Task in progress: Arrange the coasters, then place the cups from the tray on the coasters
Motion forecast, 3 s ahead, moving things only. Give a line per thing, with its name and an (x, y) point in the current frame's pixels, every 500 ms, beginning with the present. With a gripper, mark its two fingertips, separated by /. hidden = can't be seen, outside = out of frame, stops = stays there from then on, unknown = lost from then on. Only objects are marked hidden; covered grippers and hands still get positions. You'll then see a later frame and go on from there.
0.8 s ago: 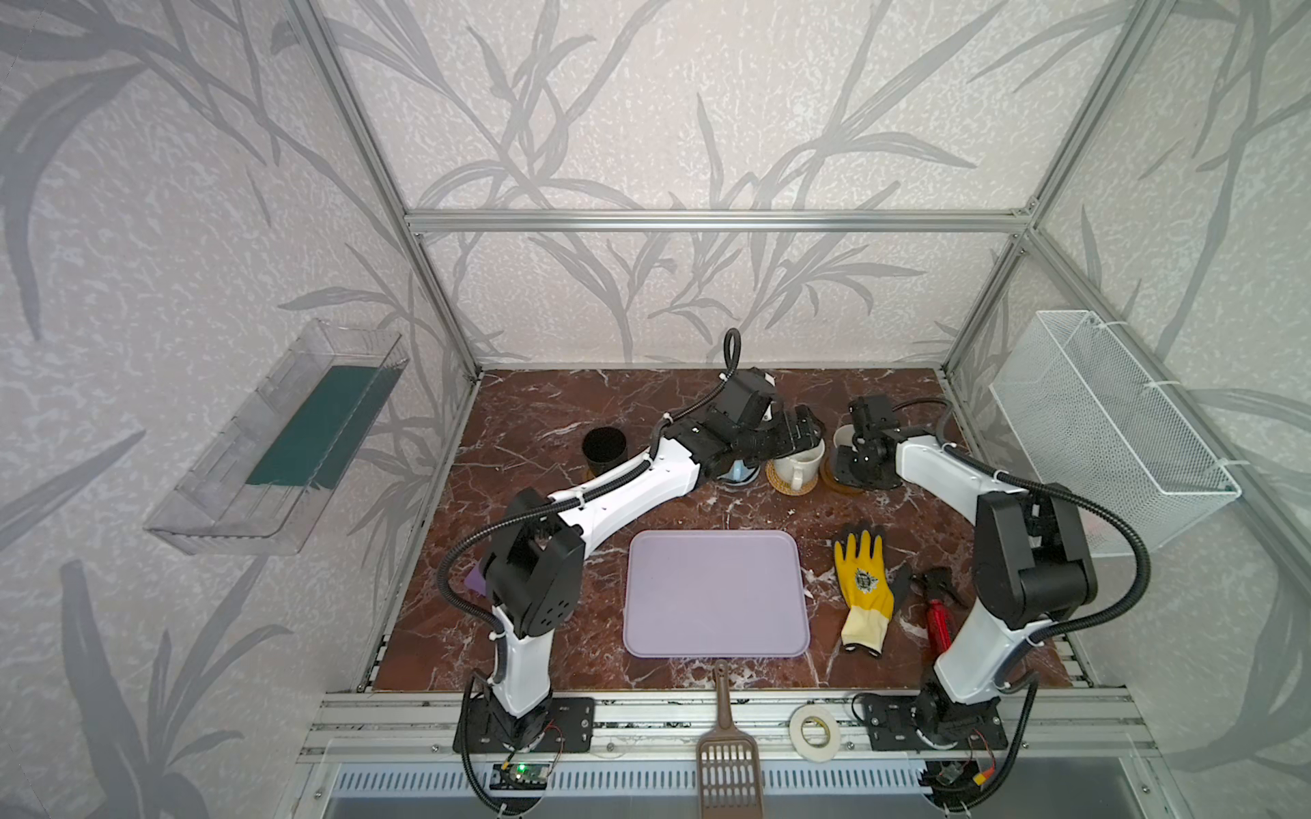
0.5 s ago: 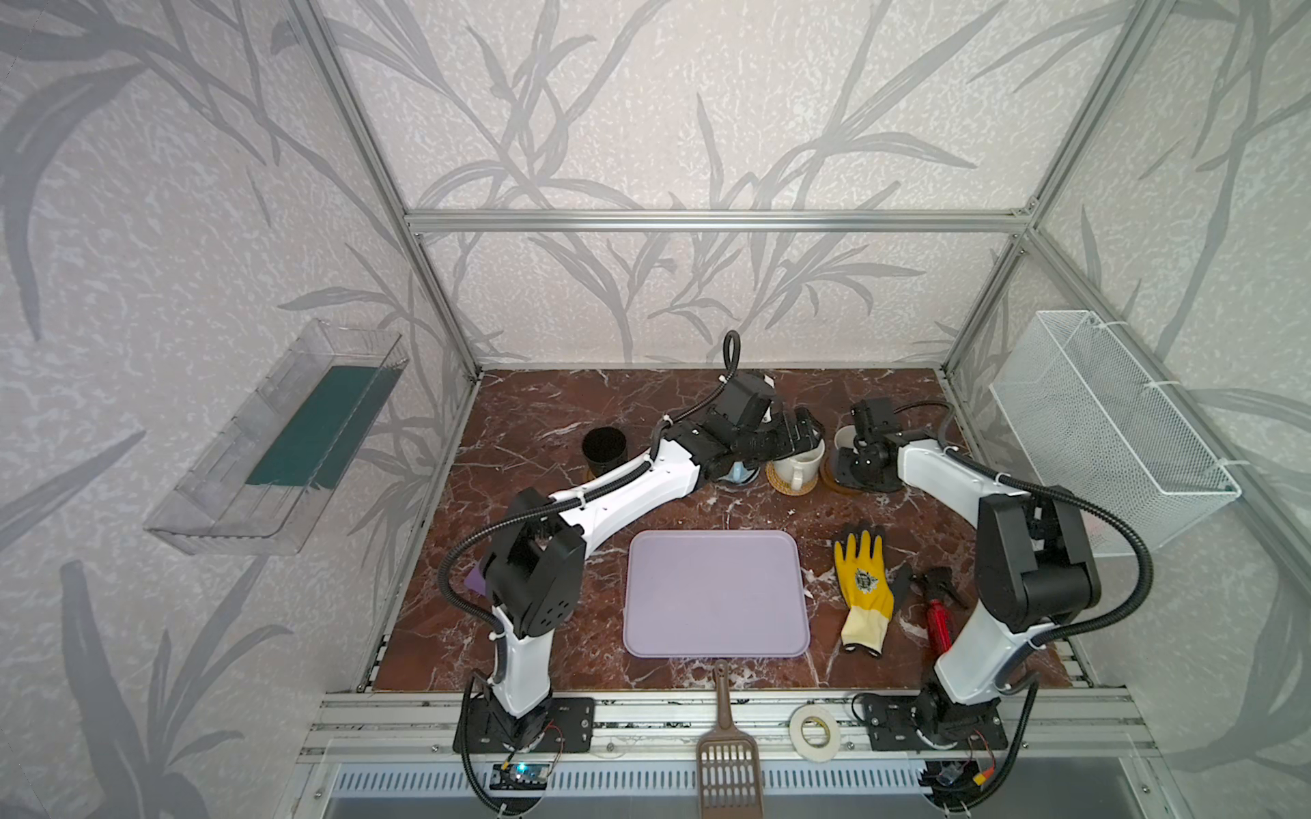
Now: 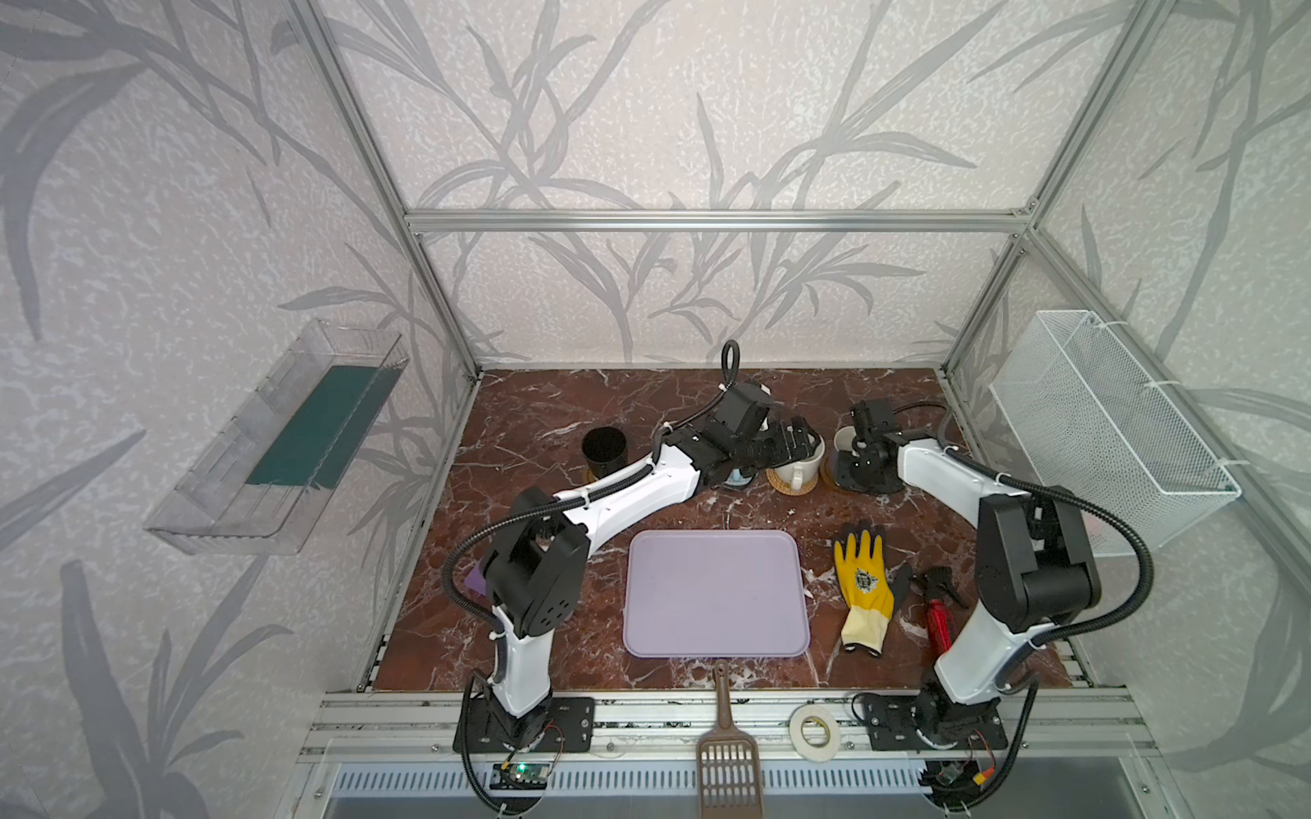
robot's left gripper: (776, 455)/(820, 439) (760, 458)/(805, 445) (666, 470)/(716, 468) (551, 482)/(607, 480) (506, 482)/(561, 474) stops
robot's right gripper: (842, 481)/(858, 483) (852, 470)/(884, 476) (860, 492)/(909, 500) (865, 503)/(912, 504) (856, 488)/(903, 485) (849, 484)/(894, 479) (847, 486)/(892, 483)

